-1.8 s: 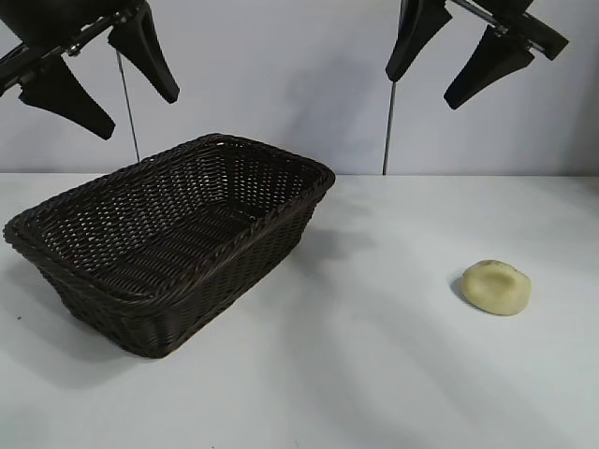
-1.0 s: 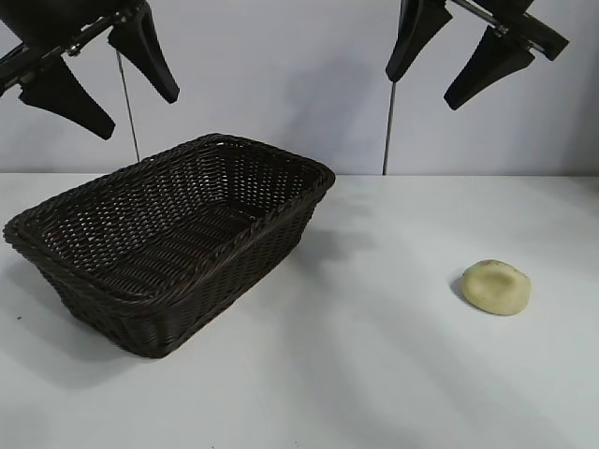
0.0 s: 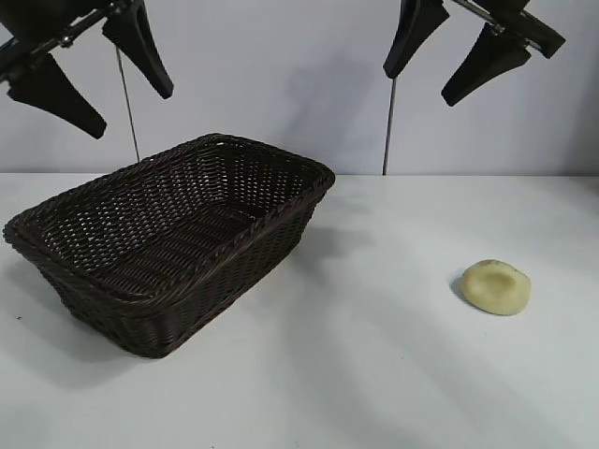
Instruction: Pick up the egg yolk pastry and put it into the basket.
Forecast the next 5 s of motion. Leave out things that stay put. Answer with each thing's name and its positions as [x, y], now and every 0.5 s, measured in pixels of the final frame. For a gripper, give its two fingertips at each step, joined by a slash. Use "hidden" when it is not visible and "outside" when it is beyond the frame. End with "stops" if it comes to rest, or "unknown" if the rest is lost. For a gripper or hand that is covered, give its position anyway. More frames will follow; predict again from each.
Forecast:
dark wicker basket: [169, 242] [169, 242] [169, 242] [169, 242] [170, 242] [172, 241] [186, 238] [196, 238] [220, 224] [247, 215] [260, 253]
left gripper: [100, 135]/[168, 95] [34, 138]/[115, 105] [3, 190]/[87, 144] [17, 264]/[93, 202] [41, 284]/[93, 236] [65, 288]/[79, 267] [61, 268]/[77, 249] [47, 262]/[72, 260] [71, 225]/[98, 230] [101, 191]/[130, 200] [121, 221]/[148, 231]

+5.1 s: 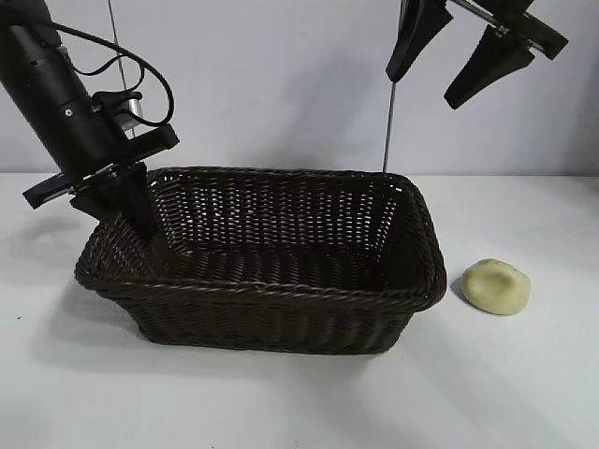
left gripper: [124, 226]/[150, 237] [113, 224]/[166, 224] [93, 174]/[152, 153] [97, 151]/[161, 118] [106, 134]/[173, 94] [108, 141]/[175, 101] [111, 147]/[177, 108] [113, 153]/[179, 114] stops
right gripper: [392, 80]/[451, 106] [392, 80]/[451, 106] [392, 80]/[451, 106] [392, 80]/[451, 106] [395, 81]/[454, 107] [426, 98]/[488, 117] [458, 115]/[522, 127] [489, 134]/[554, 138] [489, 185]/[541, 185] [490, 236]/[527, 232] [490, 287]/[513, 279]

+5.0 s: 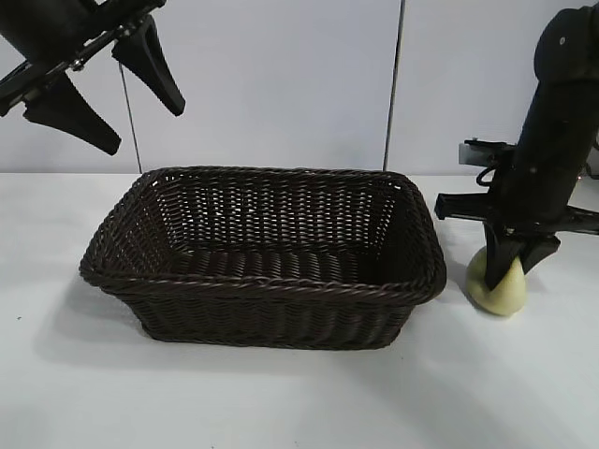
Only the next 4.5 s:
pale yellow egg yolk pastry: [496, 282] [502, 156] [443, 126] [363, 131] [308, 164] [303, 209] [301, 240] [299, 265] stops
right gripper: [490, 287]/[513, 279] [497, 162]/[522, 152] [436, 131]/[464, 121] [356, 135]/[384, 125] [303, 169]/[328, 158] [298, 213]/[320, 203] [287, 197]/[335, 198] [292, 161]/[360, 174] [351, 113]/[417, 129] [353, 114]/[418, 129]

